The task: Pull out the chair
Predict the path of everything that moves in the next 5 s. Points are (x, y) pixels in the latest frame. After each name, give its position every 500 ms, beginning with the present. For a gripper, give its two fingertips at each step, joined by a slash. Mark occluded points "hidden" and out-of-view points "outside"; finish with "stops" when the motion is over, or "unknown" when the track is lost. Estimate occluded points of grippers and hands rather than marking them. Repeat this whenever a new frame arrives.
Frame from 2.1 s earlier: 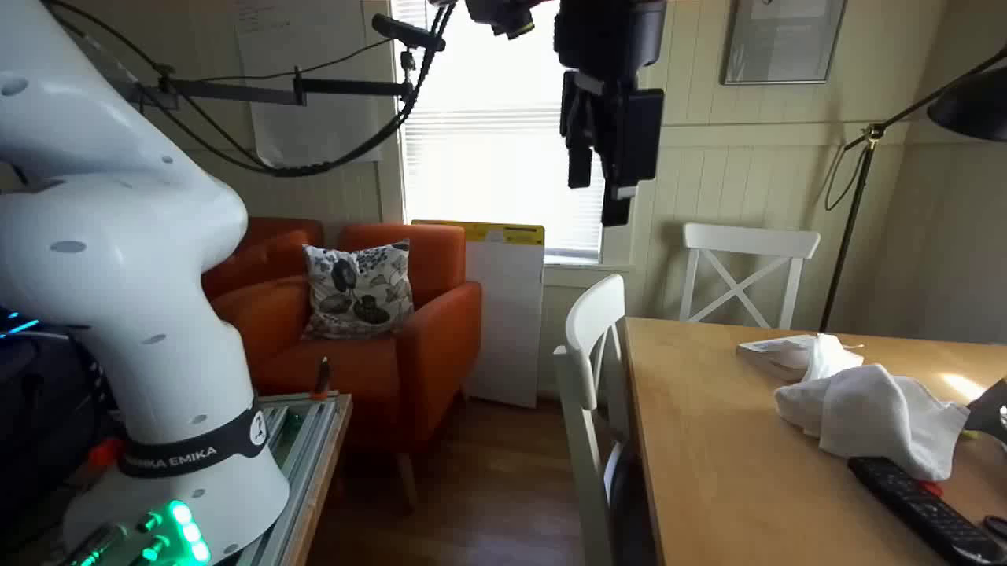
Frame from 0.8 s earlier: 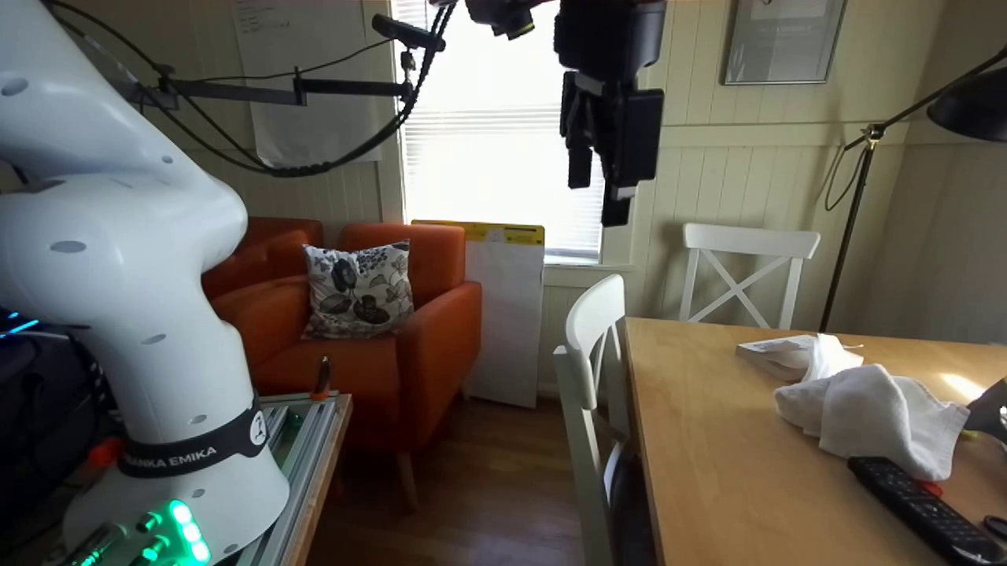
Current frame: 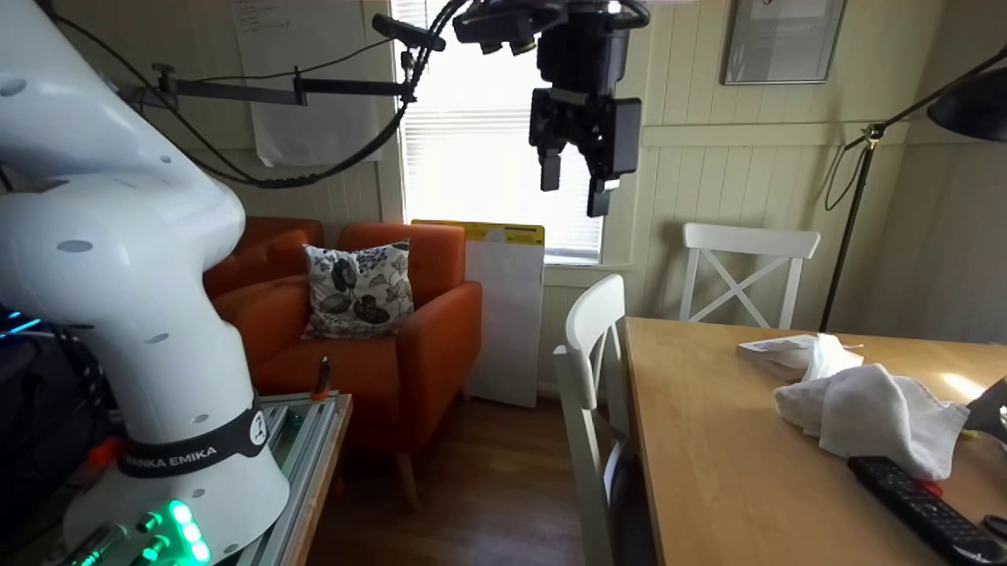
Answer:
gripper: (597, 215)/(553, 192) (536, 208)/(490, 199) (528, 209)/(483, 201) (528, 209)/(482, 202) (559, 210)/(508, 219) (587, 239)/(539, 249) (591, 259)/(543, 266) (598, 282)/(550, 289) (600, 302)/(553, 308) (599, 301)/(554, 310) (589, 302)/(554, 310)

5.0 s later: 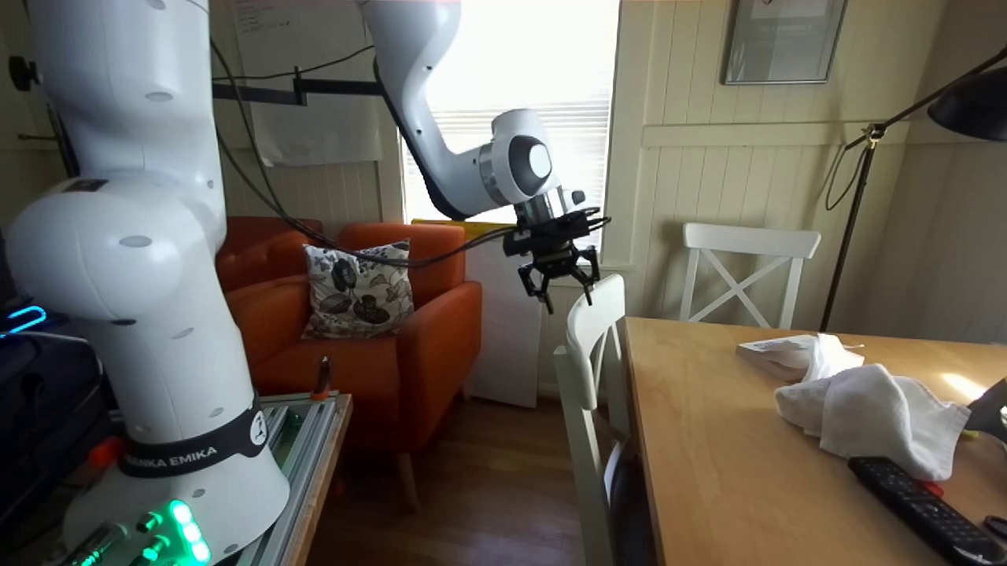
white wooden chair with grey cushion: (612, 445) (612, 445) (612, 445) (612, 445) (608, 445) (594, 445) (580, 445) (568, 446) (556, 447) (551, 451) (546, 455)
gripper: (589, 302)/(554, 310) (597, 299)/(563, 309) (597, 309)/(564, 318) (588, 316)/(574, 319) (586, 316)/(572, 319) (564, 313)/(551, 314) (545, 307)/(532, 308) (527, 304)/(514, 303) (507, 303)/(494, 302) (493, 307)/(479, 306) (481, 313)/(467, 312)

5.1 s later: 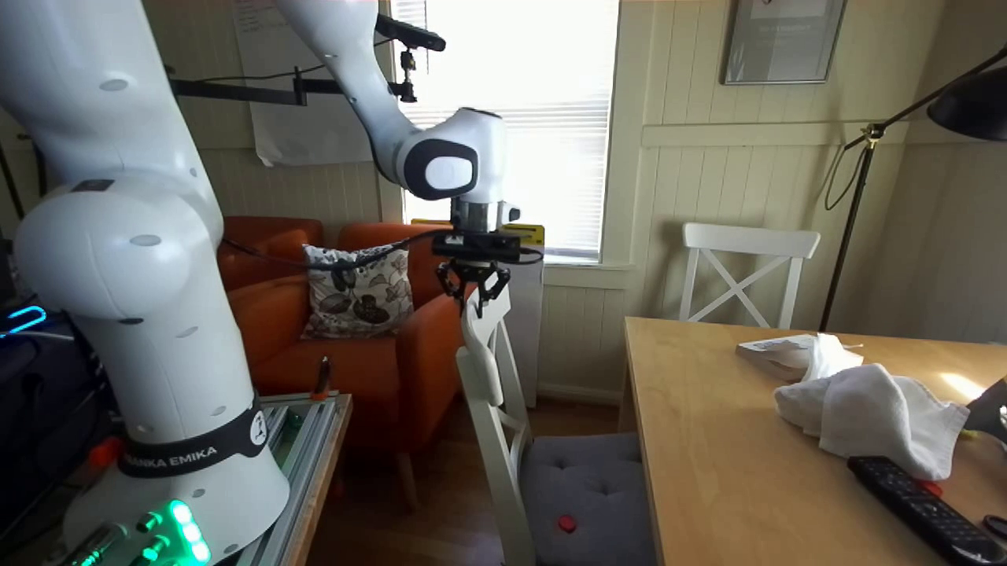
gripper: (479, 315)/(464, 314) (472, 322)/(457, 321) (472, 328)/(457, 328) (475, 331)/(460, 330) (476, 331)/(460, 331) (477, 332)/(461, 332) (477, 333)/(461, 333) (476, 331)/(452, 332) (474, 323)/(429, 325) (461, 286)/(416, 286) (483, 246)/(425, 240)

